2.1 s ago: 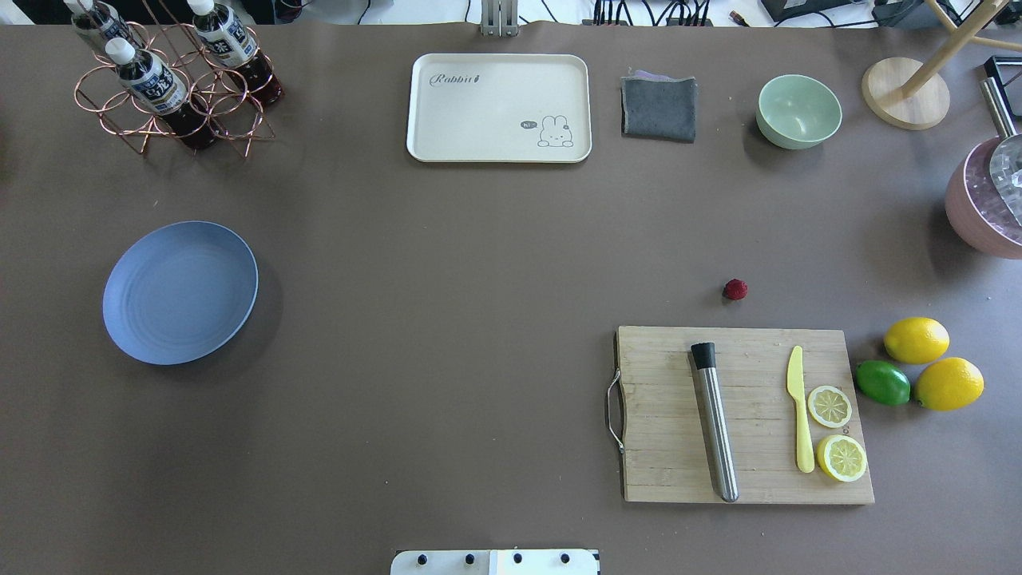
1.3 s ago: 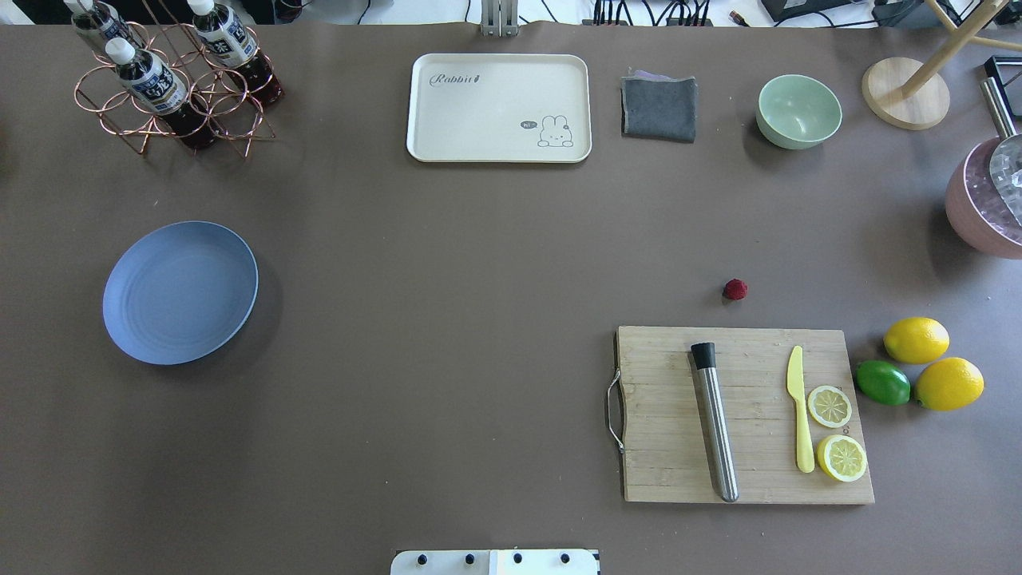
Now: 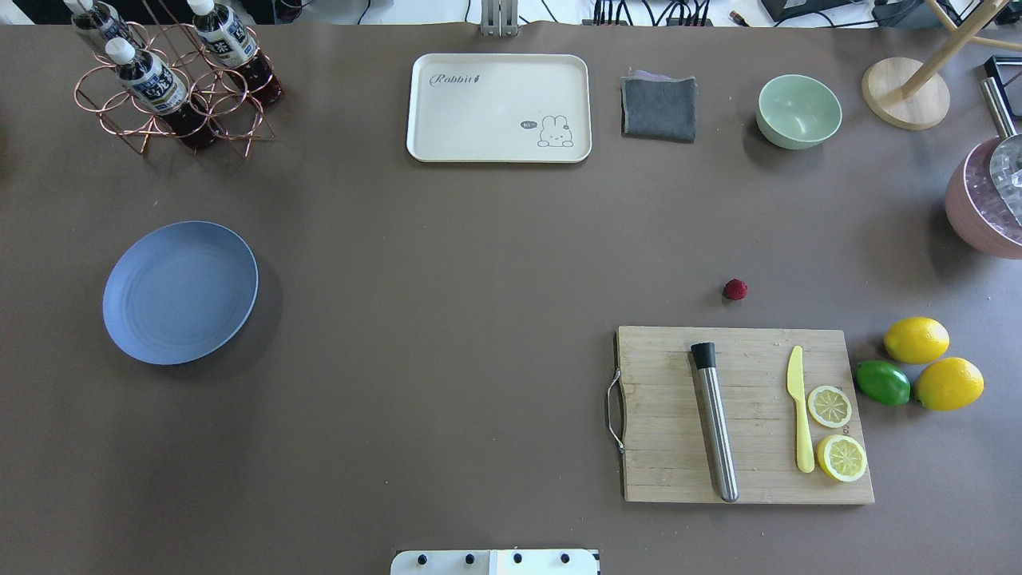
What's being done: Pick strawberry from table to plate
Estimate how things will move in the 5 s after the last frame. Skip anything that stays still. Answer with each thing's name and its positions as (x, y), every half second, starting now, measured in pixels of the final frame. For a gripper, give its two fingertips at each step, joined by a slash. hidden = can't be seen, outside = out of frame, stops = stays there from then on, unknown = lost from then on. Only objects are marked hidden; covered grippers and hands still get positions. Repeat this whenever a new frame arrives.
blue plate: (180, 292) (180, 292) (180, 292) (180, 292) (180, 292) (180, 292) (180, 292) (180, 292) (199, 290) (257, 269) (393, 292)
robot's left gripper: outside outside outside outside (10, 268)/(69, 267) (64, 276)/(114, 276) (86, 283)/(130, 284) (106, 286)/(121, 286) (126, 282)/(128, 282) (175, 269)/(177, 269) (313, 293)/(315, 293)

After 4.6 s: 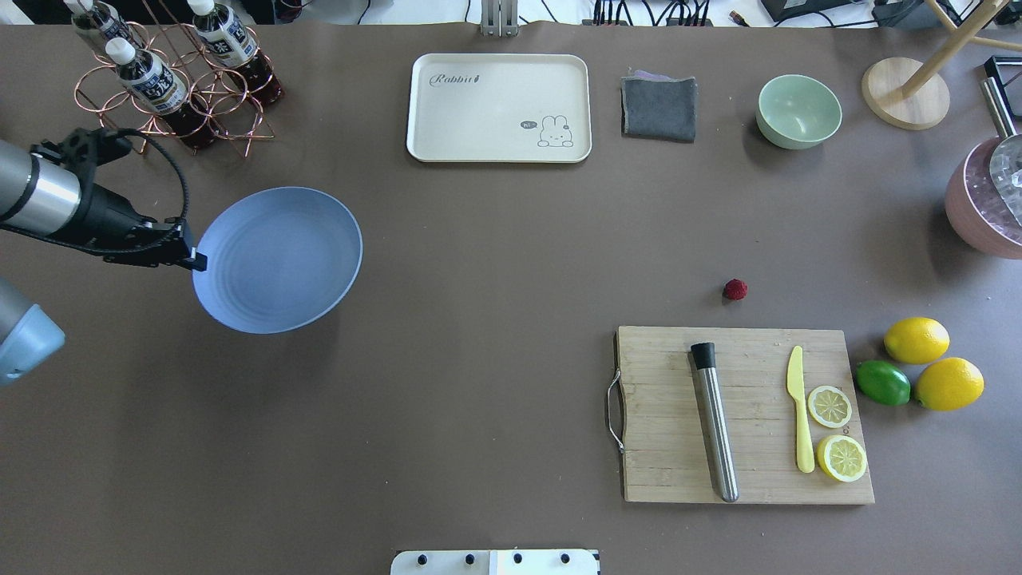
blue plate: (278, 260) (434, 303) (505, 327) stops
red strawberry: (735, 289) (735, 289) (735, 289) (735, 289) (735, 289) (735, 289) (735, 289) (736, 289) (736, 289) (684, 290) (623, 291)
robot's left gripper: (200, 266)/(202, 266) (357, 306)/(359, 306) (428, 329)/(430, 329) (432, 328)/(436, 327) (389, 307)/(432, 299) (317, 279)/(374, 273) (254, 262)/(311, 260) (246, 259)/(303, 257) (241, 259)/(299, 257) (229, 263)/(287, 260) (151, 256)/(210, 257)
robot's right gripper: outside outside outside (1018, 206)/outside (910, 199)/(969, 201) (783, 236)/(845, 235) (736, 268)/(790, 265) (721, 285)/(769, 280) (723, 289)/(750, 286) (711, 271)/(730, 270) (614, 284)/(635, 285)

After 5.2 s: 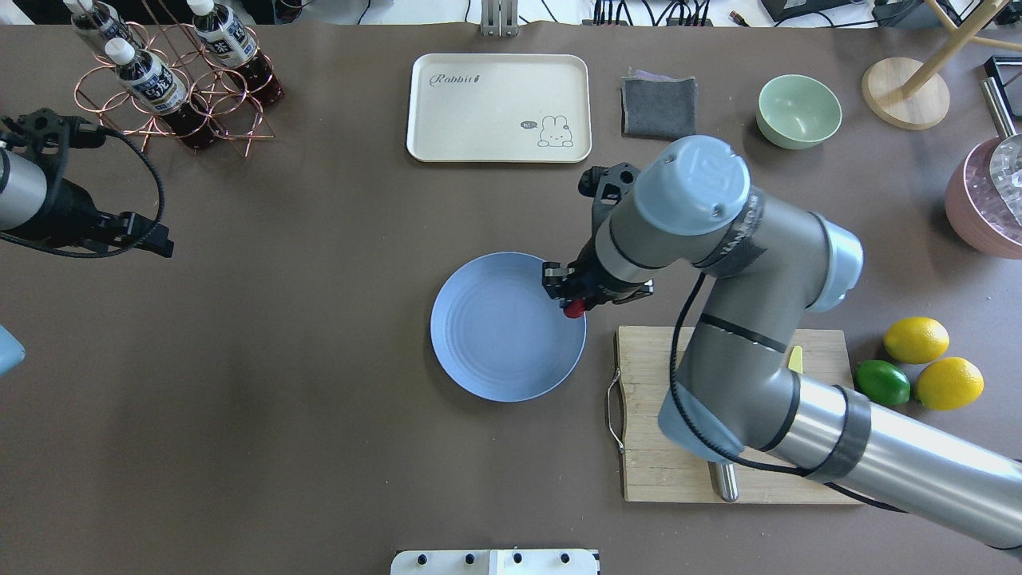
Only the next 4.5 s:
red strawberry: (573, 307) (533, 328) (504, 341) stops
robot's left gripper: (112, 247)/(172, 251) (73, 237)/(133, 245) (70, 238)/(131, 245) (70, 238)/(130, 245) (48, 228)/(110, 234) (3, 219)/(65, 227) outside/(21, 226) outside outside outside
robot's right gripper: (565, 302)/(586, 304) (503, 332)/(523, 334) (495, 337)/(514, 339) (486, 313)/(533, 320) (647, 250)/(710, 257) (903, 234)/(964, 227) outside outside stops

